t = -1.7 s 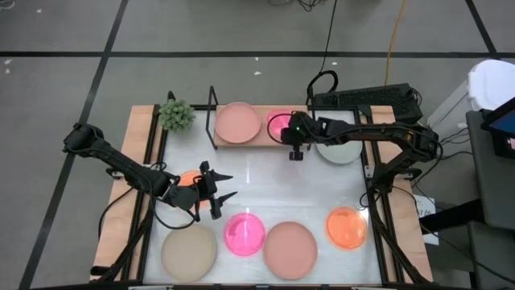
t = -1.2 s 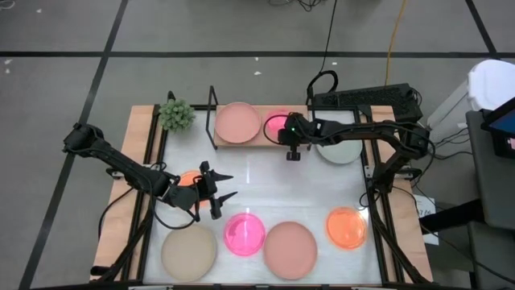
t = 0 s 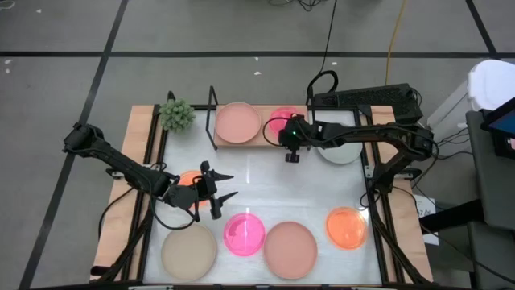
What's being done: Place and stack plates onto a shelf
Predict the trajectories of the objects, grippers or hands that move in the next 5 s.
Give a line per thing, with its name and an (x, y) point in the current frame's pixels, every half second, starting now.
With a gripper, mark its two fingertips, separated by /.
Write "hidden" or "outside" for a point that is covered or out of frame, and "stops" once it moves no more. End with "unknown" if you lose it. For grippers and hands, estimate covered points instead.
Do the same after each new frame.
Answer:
salmon pink plate: (291, 251) (291, 251) (291, 251) (291, 251) (291, 251) (291, 251) (291, 251) (291, 251) (292, 243) (286, 225) (278, 204)
robot's left gripper: (234, 177)/(238, 192) (235, 183)/(237, 198) (232, 194)/(233, 210) (230, 203)/(229, 219) stops
robot's right gripper: (282, 140)/(282, 136) (286, 157)/(286, 153) (291, 192)/(291, 188) (299, 217)/(299, 213) (310, 241)/(309, 237) (317, 264)/(315, 257) (319, 270)/(314, 263) (315, 266)/(313, 263) (313, 264)/(313, 264) (307, 248)/(307, 248) (294, 226)/(294, 226)

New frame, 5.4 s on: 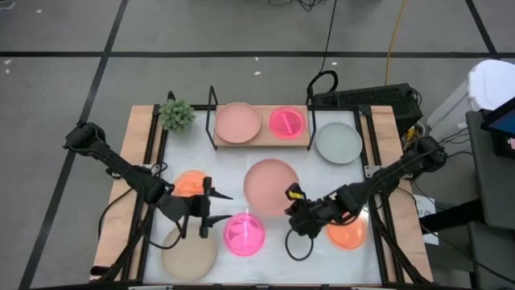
salmon pink plate: (271, 187) (271, 184) (270, 187) (271, 188) (270, 189) (269, 187) (268, 173) (268, 159) (259, 142) (245, 122) (236, 117)
robot's left gripper: (233, 199)/(232, 216) (242, 192)/(239, 207) (257, 199)/(251, 209) (256, 203)/(254, 207) (257, 207)/(255, 210) (256, 210)/(255, 210) (255, 209)/(255, 209) (258, 189)/(258, 189) (255, 160)/(255, 161) (244, 142)/(244, 142) (239, 135)/(239, 136)
robot's right gripper: (285, 211)/(285, 211) (284, 207)/(284, 207) (285, 210)/(285, 210) (285, 211)/(285, 211) (285, 211)/(285, 211) (280, 214)/(279, 211) (277, 214)/(274, 201) (295, 214)/(293, 199) stops

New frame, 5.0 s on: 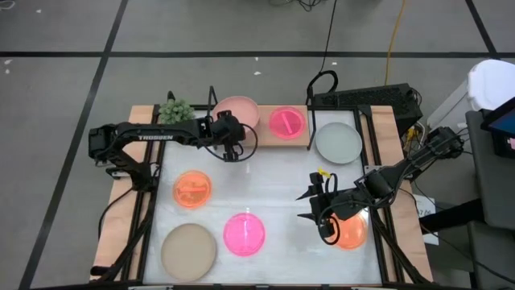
robot's left gripper: (239, 135)/(239, 136) (239, 137)/(239, 139) (239, 138)/(239, 140) (241, 135)/(243, 143) (245, 159)/(245, 167) (234, 198)/(233, 207) (227, 223)/(222, 231) (231, 224)/(225, 227) (229, 224)/(222, 225) stops
robot's right gripper: (298, 214)/(295, 200) (297, 214)/(295, 201) (297, 214)/(295, 201) (297, 214)/(295, 201) (297, 215)/(295, 201) (292, 219)/(289, 205) (288, 221)/(286, 208) stops

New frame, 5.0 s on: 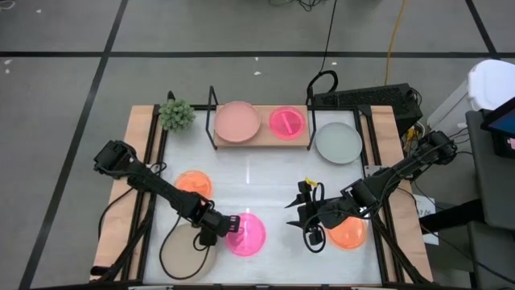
translucent hot pink plate: (245, 234) (248, 235) (252, 236) (254, 236) (256, 236) (258, 235) (262, 229) (263, 228) (263, 228) (263, 230) (264, 222)
robot's left gripper: (227, 227)/(224, 227) (228, 230)/(227, 230) (229, 233)/(227, 233) (238, 234)/(231, 234) (237, 233)/(234, 233) (239, 235)/(238, 235) (242, 224)/(242, 224) (241, 227)/(241, 227) (241, 227)/(241, 227) (241, 228)/(241, 228) (252, 220)/(246, 223)
robot's right gripper: (287, 221)/(285, 208) (287, 221)/(285, 208) (287, 221)/(284, 208) (287, 221)/(285, 208) (287, 221)/(285, 208) (287, 221)/(285, 208) (288, 233)/(284, 220) (288, 237)/(283, 229) (285, 233)/(283, 230) stops

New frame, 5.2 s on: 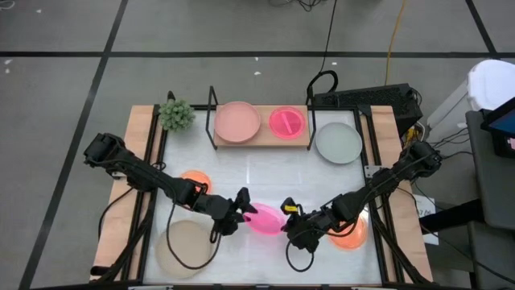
translucent hot pink plate: (264, 218) (266, 214) (270, 196) (274, 175) (278, 155) (281, 143) (283, 131) (285, 122) stops
robot's left gripper: (257, 212)/(250, 219) (256, 215)/(247, 228) (260, 202)/(252, 221) (254, 173)/(256, 193) (241, 156)/(249, 176) (246, 165)/(253, 186) (242, 166)/(248, 187) (242, 173)/(248, 193) stops
robot's right gripper: (281, 230)/(281, 230) (284, 225)/(284, 225) (286, 209)/(286, 209) (293, 193)/(293, 193) (292, 166)/(292, 166) (294, 146)/(294, 146) (294, 133)/(294, 133) stops

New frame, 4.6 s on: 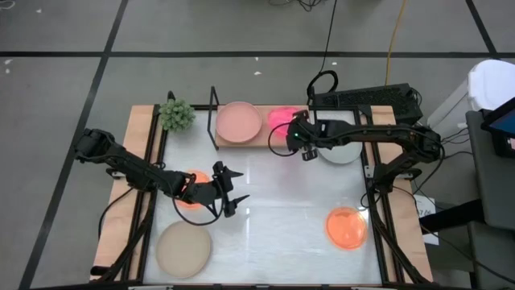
robot's left gripper: (244, 174)/(249, 195) (243, 174)/(249, 195) (244, 176)/(249, 196) (244, 178)/(249, 199) (245, 179)/(249, 199) (244, 182)/(248, 203) (231, 205)/(228, 226) (213, 213)/(208, 231) (202, 217)/(196, 231) (198, 218)/(195, 224) (201, 218)/(199, 222)
robot's right gripper: (296, 133)/(296, 133) (297, 133)/(297, 132) (298, 135)/(298, 131) (299, 137)/(298, 131) (297, 131)/(297, 125) (292, 150)/(292, 144) (298, 188)/(298, 181) (302, 198)/(302, 192) (300, 203)/(300, 196) (297, 200)/(296, 193) (296, 200)/(296, 193)

